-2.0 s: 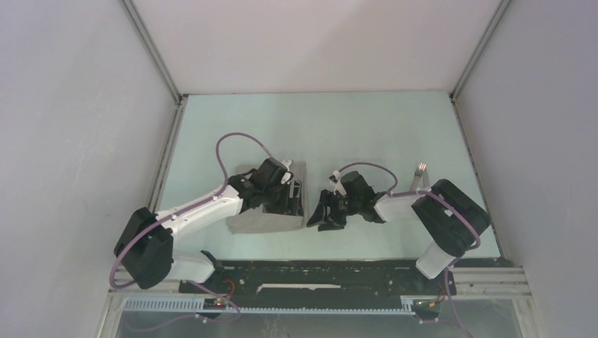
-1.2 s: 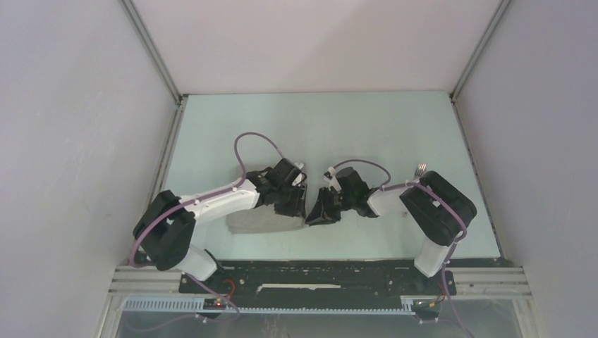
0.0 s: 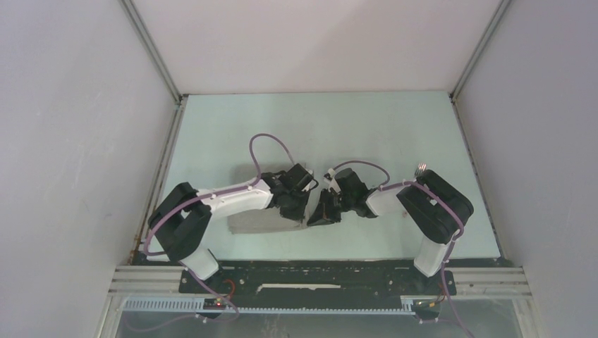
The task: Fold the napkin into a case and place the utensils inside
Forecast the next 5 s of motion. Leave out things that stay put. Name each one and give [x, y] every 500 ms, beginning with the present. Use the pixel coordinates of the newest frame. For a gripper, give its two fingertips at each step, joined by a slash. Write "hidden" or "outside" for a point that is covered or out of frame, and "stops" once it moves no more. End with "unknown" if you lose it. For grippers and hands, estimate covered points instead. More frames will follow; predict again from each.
robot's left gripper: [302, 221]/[302, 221] [307, 221]/[307, 221] [305, 220]/[309, 221] [279, 203]/[289, 204] [262, 211]/[269, 209] [298, 175]/[301, 174] [308, 169]/[308, 169] [310, 166]/[310, 166] [311, 165]/[311, 165] [298, 148]/[307, 144] [255, 173]/[255, 173]
robot's right gripper: [308, 224]/[308, 224] [307, 224]/[307, 224] [308, 224]/[310, 225] [308, 222]/[317, 225] [304, 221]/[308, 223] [314, 223]/[314, 223] [315, 222]/[315, 222] [312, 226]/[314, 226] [313, 226]/[313, 226] [319, 212]/[328, 215] [297, 185]/[297, 186]

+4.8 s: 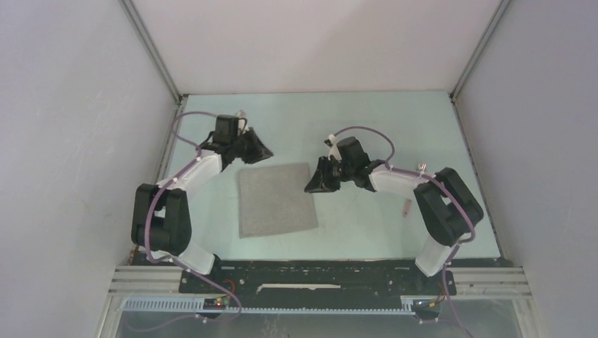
robot's left gripper: [271, 155]/[272, 154] [256, 174]/[256, 174] [249, 170]/[249, 170] [244, 175]/[244, 175] [238, 172]/[241, 170] [254, 194]/[260, 189] [251, 186]/[259, 178] [260, 175]/[275, 168] [258, 182]/[274, 176] stops
robot's right gripper: [306, 190]/[309, 190] [298, 188]/[298, 189] [301, 190]/[301, 190] [304, 208]/[304, 209] [298, 195]/[304, 199] [297, 173]/[306, 181] [307, 173]/[317, 180] [313, 223]/[326, 226] [309, 222]/[318, 226] stops

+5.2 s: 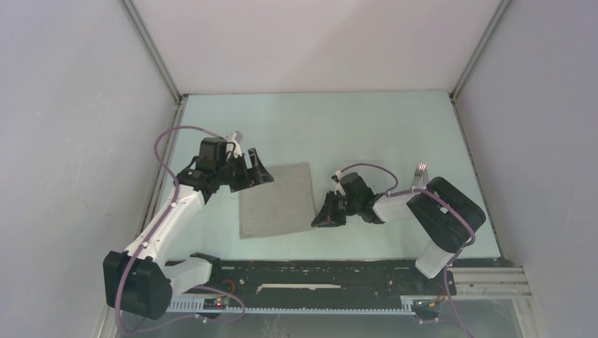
grey cloth napkin: [277, 200] [279, 202] [292, 202] [297, 203] [298, 203] [296, 203] [294, 204] [289, 203] [282, 204] stops
robot's left gripper: [254, 184]/[272, 179] [254, 185]/[272, 179] [256, 186]/[274, 181] [257, 194]/[274, 187] [253, 193]/[266, 185] [254, 190]/[265, 184] [249, 191]/[257, 186] [250, 192]/[258, 186] [257, 196]/[265, 191] [258, 196]/[267, 192] [275, 220]/[282, 217]
robot's right gripper: [313, 224]/[313, 225] [319, 223]/[319, 223] [338, 218]/[338, 218] [341, 214]/[341, 214] [343, 215]/[343, 215] [339, 220]/[339, 220] [337, 222]/[337, 222] [333, 223]/[333, 223] [298, 241]/[299, 241] [300, 238]/[310, 242] [310, 225]/[320, 229]

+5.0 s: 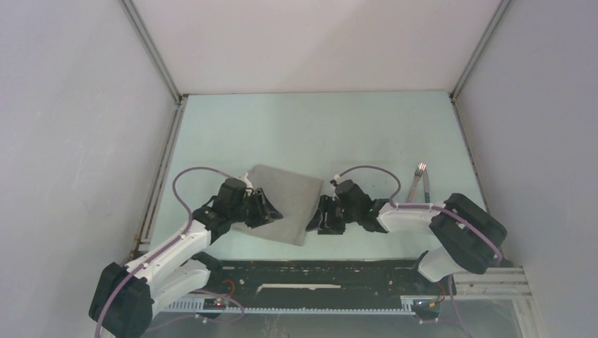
grey cloth napkin: [278, 205] [278, 205] [293, 203] [310, 198] stops
robot's left gripper: [274, 219]/[281, 215] [267, 205]/[276, 201] [264, 194]/[272, 189] [260, 188]/[267, 183] [257, 189]/[265, 183] [249, 185]/[257, 179] [253, 189]/[261, 182] [303, 215]/[305, 214] [308, 225]/[309, 224] [297, 238]/[298, 237] [304, 221]/[310, 220]
robot's right gripper: [307, 229]/[317, 232] [301, 238]/[301, 238] [329, 225]/[329, 225] [354, 202]/[357, 203] [343, 180]/[359, 179] [284, 226]/[294, 219] [294, 229]/[306, 222] [341, 181]/[348, 182] [325, 180]/[335, 185] [332, 177]/[342, 183] [331, 196]/[342, 199]

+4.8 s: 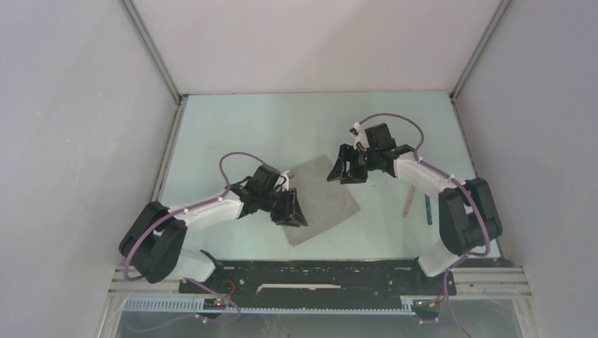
robot's left gripper: [300, 225]/[306, 224] [302, 231]/[307, 230] [282, 202]/[295, 197] [235, 190]/[248, 178] [238, 192]/[251, 180] [238, 191]/[251, 179] [240, 192]/[252, 180] [245, 197]/[256, 184] [255, 198]/[265, 185] [262, 195]/[270, 183] [264, 192]/[272, 180]
robot's right gripper: [329, 179]/[341, 182] [341, 206]/[351, 211] [330, 202]/[347, 200] [280, 236]/[293, 227] [279, 239]/[293, 230] [284, 238]/[297, 230] [293, 232]/[297, 230] [296, 229]/[296, 229] [303, 222]/[303, 222] [304, 217]/[304, 217] [309, 212]/[309, 212]

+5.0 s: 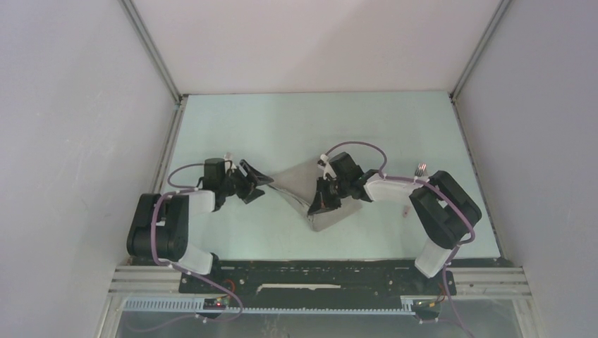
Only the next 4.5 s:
robot's left gripper: [265, 191]/[272, 180] [270, 183]/[275, 176] [268, 186]/[275, 178] [277, 178]/[279, 176] [283, 171]/[284, 171] [295, 168]/[295, 168] [301, 168]/[301, 168] [306, 166]/[307, 166] stops
robot's right gripper: [310, 212]/[310, 212] [310, 211]/[310, 211] [313, 207]/[313, 207] [319, 206]/[319, 206] [323, 205]/[323, 205] [326, 210]/[326, 210] [328, 213]/[328, 213] stops

